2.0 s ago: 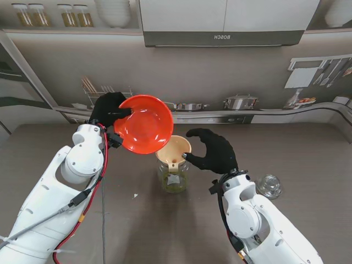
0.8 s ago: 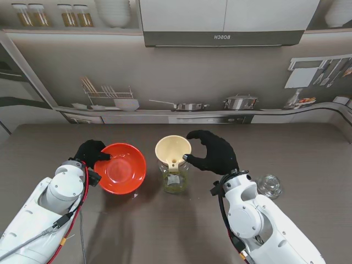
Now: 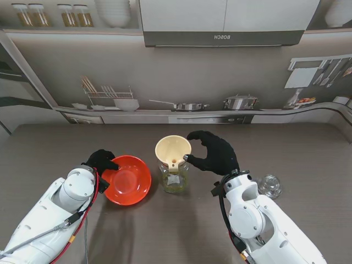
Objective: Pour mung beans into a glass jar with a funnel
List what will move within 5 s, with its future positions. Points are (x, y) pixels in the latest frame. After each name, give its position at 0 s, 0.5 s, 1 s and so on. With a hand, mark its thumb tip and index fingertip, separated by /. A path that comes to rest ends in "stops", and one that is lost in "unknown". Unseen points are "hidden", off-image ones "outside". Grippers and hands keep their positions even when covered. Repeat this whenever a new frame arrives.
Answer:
left hand: (119, 167)/(115, 158) (119, 170)/(116, 160) (117, 164)/(115, 153) (116, 158)/(113, 146) (118, 150)/(115, 137) (129, 150)/(127, 131) (131, 156)/(129, 136) (130, 157)/(127, 137) stops
right hand: (184, 157)/(187, 137) (184, 157)/(187, 137) (184, 158)/(187, 138) (184, 158)/(187, 138) (183, 159)/(187, 139) (183, 159)/(186, 139) (179, 155)/(182, 137) (173, 146)/(178, 131) (173, 145)/(179, 131) (176, 150)/(179, 133) (180, 149)/(175, 134)

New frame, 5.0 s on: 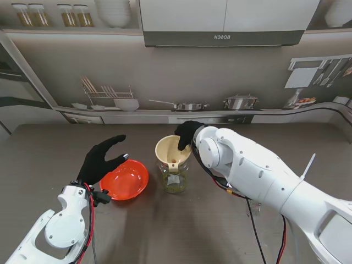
cream plastic funnel: (173, 151) (173, 151) (172, 150) (176, 142) (201, 133) (216, 147) (224, 158) (220, 166) (216, 172) (215, 177) (213, 181)
right hand: (180, 149)/(175, 134) (178, 144)/(173, 131) (177, 141)/(174, 129) (181, 132)/(180, 120) (208, 124)/(209, 112) (222, 138)/(222, 127) (229, 151)/(227, 139) (225, 159)/(220, 146) (219, 164)/(215, 151) (215, 168)/(212, 157) (211, 172)/(210, 162)

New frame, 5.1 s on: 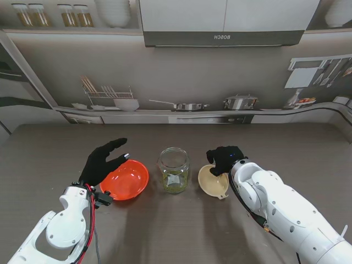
left hand: (129, 155)/(127, 140) (129, 155)/(127, 140) (130, 156)/(128, 140) (133, 157)/(132, 141) (137, 158)/(135, 142) (138, 159)/(137, 144) (140, 160)/(138, 145) stops
right hand: (211, 172)/(210, 162) (210, 168)/(212, 153) (220, 164)/(225, 146) (240, 167)/(244, 150) (252, 181)/(255, 162) (261, 190)/(261, 169) (265, 194)/(266, 172) (264, 194)/(264, 173) (264, 194)/(261, 175) (265, 193)/(260, 176) (264, 192)/(258, 176)

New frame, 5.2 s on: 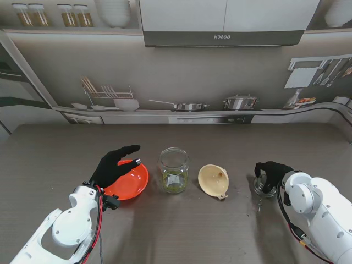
clear glass lid: (265, 186) (265, 187) (265, 188) (265, 190) (265, 191) (265, 193) (265, 193) (264, 189) (263, 186) (257, 172) (242, 154)
right hand: (263, 192)/(257, 175) (262, 193)/(258, 176) (260, 195)/(258, 177) (259, 196)/(259, 178) (258, 197)/(260, 179) (257, 198)/(261, 180) (256, 197)/(261, 180) (254, 193)/(260, 176) (252, 188)/(259, 173) (245, 175)/(253, 159) (229, 158)/(237, 141)

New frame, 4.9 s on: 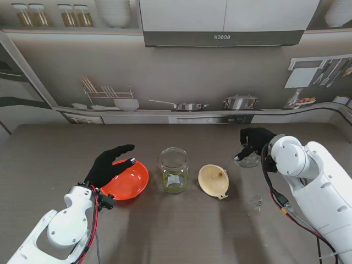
clear glass lid: (248, 156) (217, 146) (193, 142) (181, 146) (176, 152) (174, 155) (174, 156) (175, 154) (174, 156) stops
left hand: (135, 160)/(134, 146) (132, 159)/(130, 146) stops
right hand: (235, 160)/(243, 143) (205, 150)/(213, 132) (180, 146)/(189, 128) (169, 151)/(177, 133) (164, 157)/(171, 138) (163, 161)/(168, 142) (164, 163)/(166, 144) (167, 159)/(165, 144) (168, 161)/(165, 146) (170, 162)/(164, 144) (170, 162)/(163, 141)

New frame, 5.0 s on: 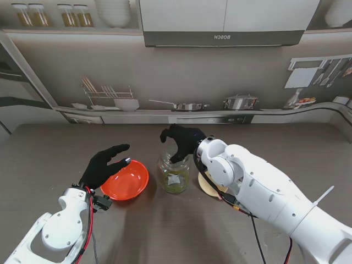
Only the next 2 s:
left hand: (130, 160)/(129, 146) (131, 160)/(130, 146) (136, 160)/(135, 146) (140, 161)/(140, 145) (143, 162)/(142, 145)
right hand: (170, 162)/(163, 141) (171, 155)/(166, 133) (178, 148)/(178, 130) (184, 157)/(184, 137) (195, 166)/(195, 145)

